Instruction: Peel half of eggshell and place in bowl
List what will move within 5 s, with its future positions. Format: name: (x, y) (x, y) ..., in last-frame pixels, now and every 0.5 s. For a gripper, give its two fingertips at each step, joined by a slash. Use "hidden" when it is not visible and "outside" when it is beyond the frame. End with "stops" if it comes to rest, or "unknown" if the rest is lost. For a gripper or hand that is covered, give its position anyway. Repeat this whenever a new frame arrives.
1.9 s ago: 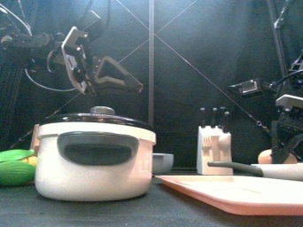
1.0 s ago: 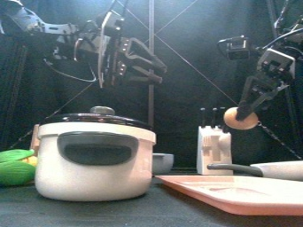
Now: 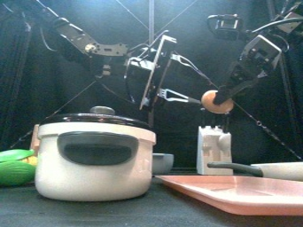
brown eggshell half: (210, 100) (207, 96) (207, 98) (207, 97) (207, 97) (208, 98) (208, 99) (208, 98) (207, 100) (205, 102) (203, 97)
toy egg in brown shell: (218, 102) (214, 97) (215, 99) (215, 98) (216, 98) (216, 99) (216, 100) (216, 99) (216, 101) (213, 103) (211, 98)
left gripper: (212, 84)/(202, 103) (215, 84)/(204, 104) (216, 85)/(205, 106) (216, 85)/(205, 105) (216, 82)/(205, 105) (218, 79)/(207, 109) (219, 83)/(209, 115) (218, 85)/(209, 109) (218, 88)/(210, 112) (216, 90)/(208, 113) (214, 86)/(206, 109)
right gripper: (216, 103)/(221, 100) (212, 98)/(217, 95) (213, 100)/(218, 98) (213, 99)/(218, 97) (214, 99)/(218, 96) (214, 100)/(219, 97) (214, 101)/(219, 98) (214, 100)/(219, 98) (214, 103)/(219, 100) (218, 100)/(222, 98) (220, 97)/(224, 95)

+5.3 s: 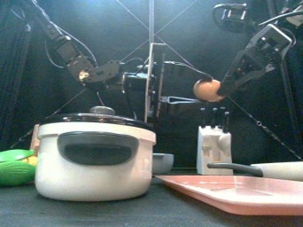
brown eggshell half: (202, 90) (201, 90) (201, 90) (197, 93) (192, 96) (187, 96) (179, 97) (177, 97) (163, 105) (147, 116) hidden
toy egg in brown shell: (210, 91) (210, 91) (210, 90) (212, 94) (214, 96) (218, 96) (219, 92) (219, 93) (221, 97) (221, 100) (221, 102)
left gripper: (212, 79)/(206, 101) (212, 79)/(205, 102) (212, 78)/(205, 101) (207, 83)/(200, 105) (203, 86)/(196, 107) (197, 86)/(192, 108) (189, 87)/(184, 108) (186, 90)/(179, 108) (172, 101)/(162, 113) (155, 117)/(143, 124) (156, 128)/(143, 134)
right gripper: (219, 94)/(223, 92) (213, 93)/(218, 90) (212, 93)/(217, 90) (214, 96)/(219, 93) (218, 99)/(221, 95) (222, 99)/(225, 95) (224, 94)/(227, 91) (225, 95)/(227, 92) (226, 100)/(229, 96) (227, 103)/(230, 99) (227, 105)/(230, 100)

